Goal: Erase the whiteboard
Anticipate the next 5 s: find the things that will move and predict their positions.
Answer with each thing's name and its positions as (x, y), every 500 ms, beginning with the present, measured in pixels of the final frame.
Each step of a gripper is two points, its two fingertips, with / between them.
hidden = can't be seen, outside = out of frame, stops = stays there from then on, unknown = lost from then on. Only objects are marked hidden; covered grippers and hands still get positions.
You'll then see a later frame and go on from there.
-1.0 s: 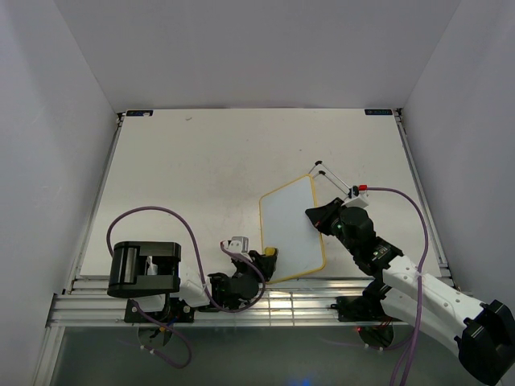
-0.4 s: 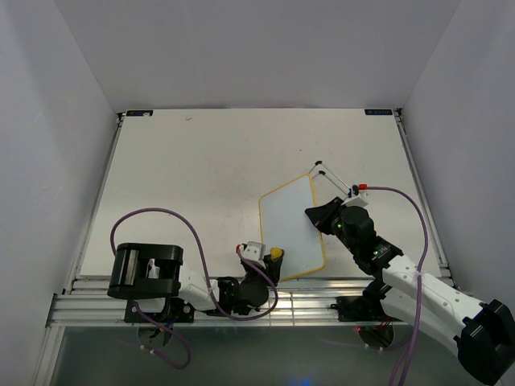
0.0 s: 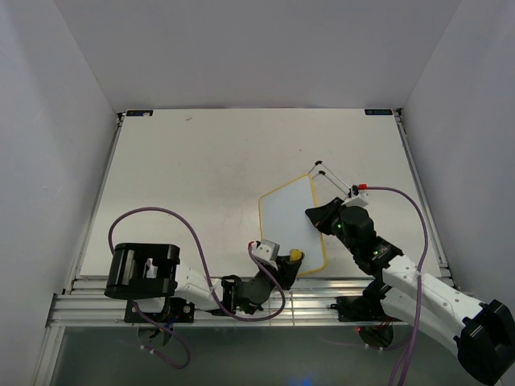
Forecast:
yellow-framed whiteboard: (290, 230) (290, 230) (285, 232) (286, 228) (289, 225) (288, 227) (287, 228) (288, 226) (295, 210) (307, 185) (335, 179)
yellow bone-shaped eraser: (295, 257) (283, 252) (272, 222) (280, 226) (291, 231) (306, 235) (313, 250) (305, 269) (265, 262) hidden hidden
robot's left gripper: (293, 258)/(301, 262) (280, 251)/(288, 254) (270, 224)/(277, 225) (278, 224)/(285, 226) (289, 234)/(296, 238) (306, 236)/(314, 242) (313, 251)/(321, 257) (303, 268)/(310, 275) (258, 260)/(266, 264) (226, 238)/(234, 237) (223, 227)/(233, 227)
robot's right gripper: (307, 210)/(308, 210) (307, 210)/(308, 210) (300, 212)/(301, 212) (300, 207)/(301, 207) (302, 203)/(303, 203) (300, 204)/(301, 204) (298, 204)/(299, 205) (298, 201)/(300, 201) (304, 186)/(305, 186) (309, 162)/(310, 162) (340, 157)/(341, 156)

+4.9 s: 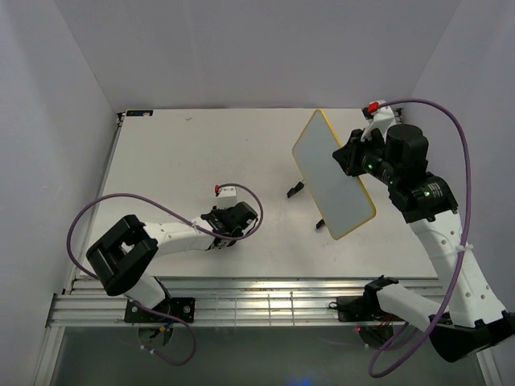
yellow-framed whiteboard: (332, 177) (344, 186) (338, 183) (331, 184) (328, 187) (332, 186) (335, 186) stops
robot's left gripper: (224, 226)/(233, 226) (213, 223)/(239, 221) (217, 227)/(244, 231) (213, 225)/(238, 232) (214, 227)/(239, 234) (214, 227)/(240, 235) (214, 227)/(240, 235) (208, 225)/(235, 231) (203, 224)/(230, 228) (179, 213)/(207, 210) (156, 202)/(183, 195)
robot's right gripper: (335, 152)/(336, 152) (346, 161)/(348, 161) (336, 159)/(337, 159) (326, 162)/(327, 162) (325, 165)/(326, 164) (321, 168)/(338, 158) (327, 169)/(348, 160) (334, 162)/(357, 155) (344, 154)/(370, 151) (351, 169)/(380, 169) (362, 196)/(393, 196)

